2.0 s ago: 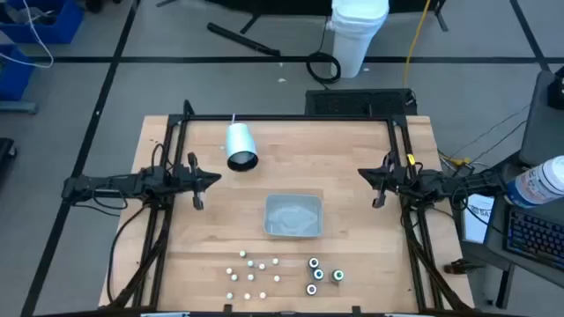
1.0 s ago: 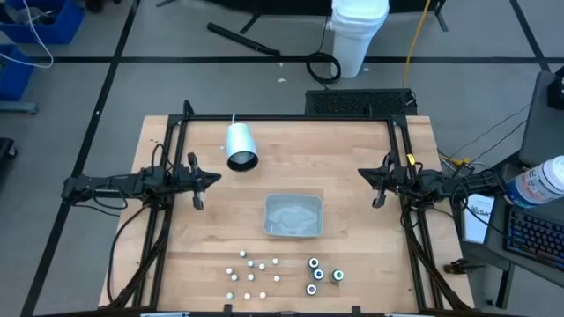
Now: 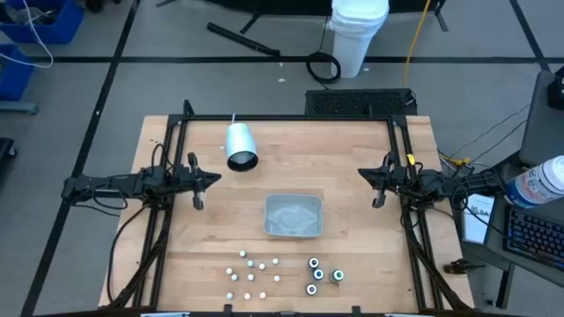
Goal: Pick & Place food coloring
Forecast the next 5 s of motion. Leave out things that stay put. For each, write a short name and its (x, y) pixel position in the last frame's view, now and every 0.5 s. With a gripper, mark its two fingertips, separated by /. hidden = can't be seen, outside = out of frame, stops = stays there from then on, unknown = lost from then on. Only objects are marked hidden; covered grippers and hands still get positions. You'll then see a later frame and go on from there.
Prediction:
robot's right gripper: (356, 172)/(356, 172) (356, 172)/(356, 172) (356, 172)/(356, 172) (356, 172)/(356, 172) (356, 172)/(356, 172) (356, 172)/(356, 172) (356, 172)/(356, 172) (360, 167)/(360, 167) (365, 149)/(365, 148) (357, 211)/(357, 211) (363, 241)/(363, 239)

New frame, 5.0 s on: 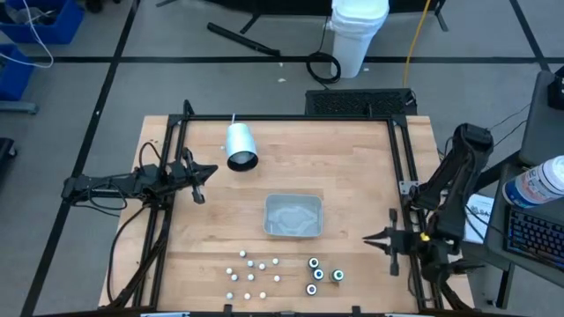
green food coloring bottle: (337, 276) (337, 276) (337, 276) (337, 276) (337, 276) (337, 276) (337, 276) (337, 275) (337, 273) (342, 263) (333, 212)
robot's right gripper: (363, 241)/(363, 239) (359, 257)/(357, 243) (348, 278)/(346, 262) (344, 282)/(341, 267) (343, 283)/(340, 264) (339, 282)/(336, 263) (331, 284)/(328, 265) (331, 282)/(329, 266) (330, 277)/(328, 268) (333, 262)/(333, 252) (321, 210)/(323, 201)

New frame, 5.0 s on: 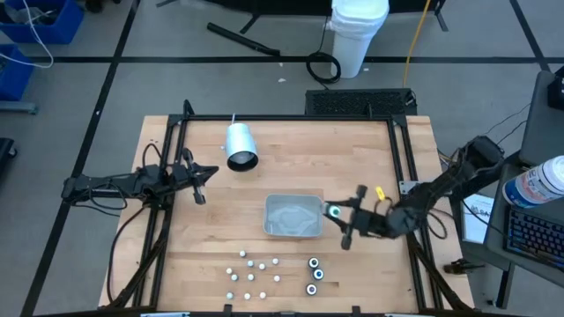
green food coloring bottle: (333, 212) (312, 212) (296, 213) (285, 211) (276, 205) (274, 212) (275, 217) (278, 218) stops
robot's right gripper: (321, 210)/(323, 201) (297, 210)/(298, 201) (284, 216)/(285, 208) (275, 215)/(276, 206) (268, 209)/(269, 201) (266, 217)/(266, 209) (268, 219)/(269, 211) (271, 219)/(272, 211) (273, 213)/(274, 205) stops

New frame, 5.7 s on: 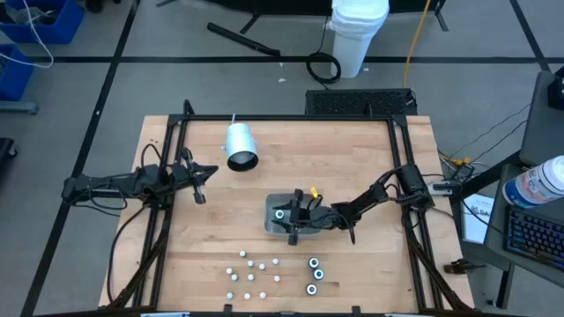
green food coloring bottle: (279, 216) (288, 218) (287, 217) (287, 217) (287, 217) (287, 217) (287, 217) (287, 217) (288, 215) (288, 211) (289, 209)
robot's left gripper: (219, 167)/(220, 168) (219, 167)/(220, 168) (219, 167)/(220, 168) (220, 167)/(220, 168) (224, 180)/(224, 182) (235, 200)/(235, 201) (264, 227)/(264, 228) (270, 231)/(270, 232) (269, 219)/(269, 220) (271, 207)/(272, 208) (272, 208)/(272, 209)
robot's right gripper: (272, 221)/(274, 210) (273, 219)/(275, 207) (273, 213)/(274, 201) (311, 185)/(311, 185) (327, 184)/(327, 184) (336, 185)/(336, 185) (335, 191)/(335, 191) (330, 193)/(330, 193) (323, 203)/(323, 203) (322, 211)/(322, 211) (324, 211)/(324, 211)

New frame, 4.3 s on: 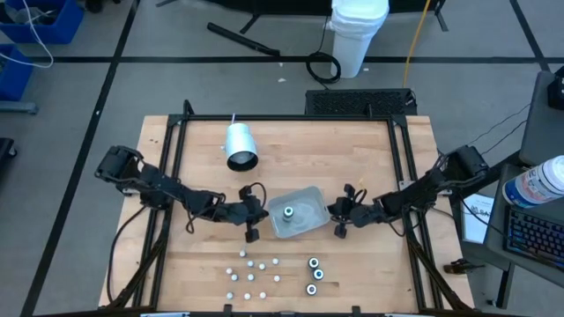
robot's left gripper: (270, 212)/(271, 213) (272, 204)/(272, 205) (272, 206)/(272, 207) (270, 201)/(271, 202) (265, 202)/(265, 203) (257, 197)/(257, 198) (255, 206)/(255, 207) stops
robot's right gripper: (322, 209)/(322, 209) (323, 212)/(323, 212) (324, 213)/(324, 213) (324, 214)/(324, 214) (331, 211)/(331, 211) (333, 207)/(333, 207) (294, 211)/(295, 198) (288, 207)/(290, 193) (288, 211)/(290, 198) stops

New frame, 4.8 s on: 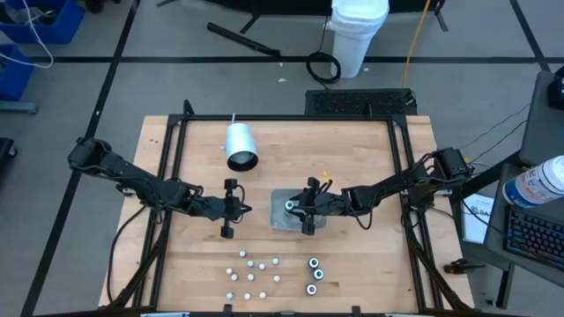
green food coloring bottle: (289, 208) (289, 208) (289, 208) (289, 209) (289, 209) (288, 209) (284, 204) (280, 199) (278, 200) stops
robot's right gripper: (287, 211)/(289, 200) (286, 210)/(288, 200) (284, 211)/(286, 201) (283, 212)/(284, 202) (283, 212)/(284, 202) (283, 210)/(283, 204) (276, 206)/(277, 200) (275, 198)/(277, 191) (271, 203)/(273, 196) (270, 204)/(272, 197) (272, 203)/(274, 191)

